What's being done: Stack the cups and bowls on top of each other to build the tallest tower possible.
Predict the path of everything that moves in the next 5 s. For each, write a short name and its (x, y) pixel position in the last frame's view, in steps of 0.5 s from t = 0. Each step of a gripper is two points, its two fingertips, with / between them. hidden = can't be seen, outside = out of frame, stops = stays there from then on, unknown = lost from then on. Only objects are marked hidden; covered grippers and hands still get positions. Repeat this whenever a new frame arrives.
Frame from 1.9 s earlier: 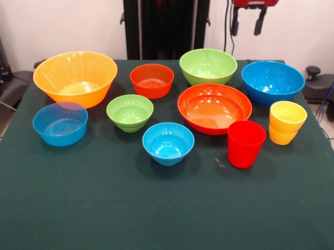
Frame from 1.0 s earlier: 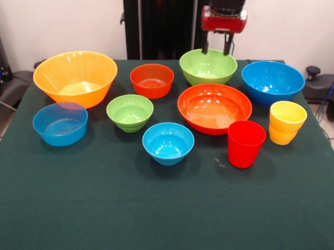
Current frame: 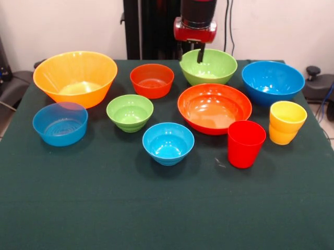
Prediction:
large green bowl: (208, 68) (208, 68) (205, 67) (200, 65) (202, 66) (204, 67) (206, 67) (206, 67) (209, 67) stops
gripper: (201, 63)/(186, 61) (196, 70)/(182, 68) (191, 81)/(177, 80) (190, 83)/(176, 83) (191, 83)/(177, 83) (195, 83)/(181, 82) (199, 83)/(185, 82) (198, 83)/(184, 82) (195, 82)/(185, 82) stops

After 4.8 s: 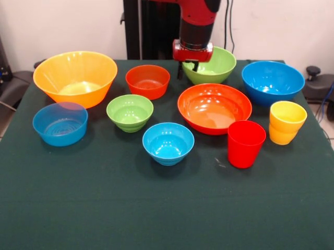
large green bowl: (209, 66) (212, 67) (213, 67) (209, 61) (202, 56) (191, 54) (178, 60) (172, 70) (171, 74) (169, 76) (169, 77)
wide shallow red bowl: (214, 109) (214, 109) (214, 115) (214, 116) (214, 116) (214, 116) (214, 116) (214, 116) (214, 116) (216, 116) (218, 117)
gripper: (193, 80)/(186, 80) (194, 80)/(186, 79) (192, 68)/(192, 68) (186, 61)/(186, 61) (180, 56)/(180, 56) (168, 50)/(168, 50) (153, 57)/(153, 57) (147, 70)/(147, 70) (146, 75)/(146, 75) (145, 77)/(145, 77) (144, 82)/(144, 82)

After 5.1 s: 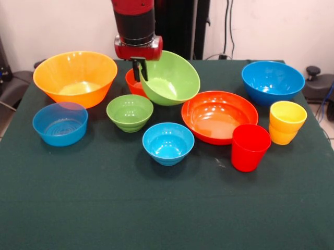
large green bowl: (169, 78) (169, 79) (171, 70) (175, 65) (194, 75) (206, 83) (205, 84) (204, 84) (206, 87) (209, 89) (217, 92)
gripper: (145, 82)/(145, 82) (145, 81)/(145, 81) (143, 71)/(143, 71) (144, 65)/(144, 65) (166, 79)/(166, 79) (181, 89)/(181, 89) (178, 89)/(178, 89) (178, 88)/(178, 88) (180, 91)/(180, 91) (180, 94)/(180, 94) (190, 95)/(190, 95)

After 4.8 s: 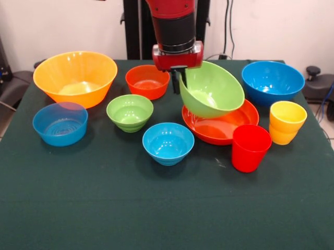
large green bowl: (211, 89) (227, 96) (225, 102) (222, 103) (212, 104) (206, 104) (203, 103) stops
wide shallow red bowl: (220, 118) (220, 117) (222, 116) (221, 116) (209, 114) (200, 111) (197, 110) stops
gripper: (183, 94)/(183, 94) (200, 98)/(200, 98) (201, 105)/(201, 105) (195, 108)/(195, 108) (198, 107)/(188, 108) (196, 107)/(179, 107) (192, 107)/(175, 107) (188, 106)/(171, 105) (184, 99)/(166, 99) (180, 90)/(161, 88) (166, 83)/(147, 81)

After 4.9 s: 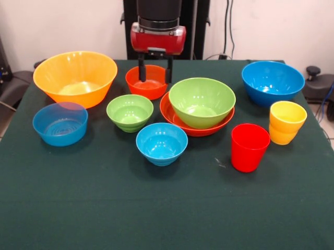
gripper: (169, 84)/(150, 82) (158, 82)/(140, 80) (160, 85)/(142, 83) (154, 85)/(136, 83) (143, 83)/(125, 81) (138, 82)/(120, 80) (137, 83)/(119, 81) (128, 96)/(111, 94) (120, 104)/(103, 103) (123, 106)/(106, 105) (127, 109)/(110, 108)

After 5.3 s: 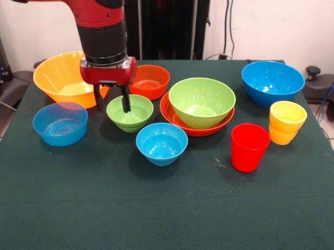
translucent blue bowl: (61, 124) (61, 124) (61, 124) (61, 124) (61, 124) (61, 124) (59, 125) (58, 126) (56, 126) (52, 126) (50, 127)
gripper: (128, 112)/(109, 111) (117, 112)/(99, 111) (103, 113)/(85, 111) (96, 115)/(78, 114) (101, 119)/(84, 118) (104, 122)/(87, 121) (102, 127)/(86, 126) (100, 128)/(84, 128) (99, 129)/(83, 128) (85, 132)/(83, 132) (82, 134)/(80, 134)

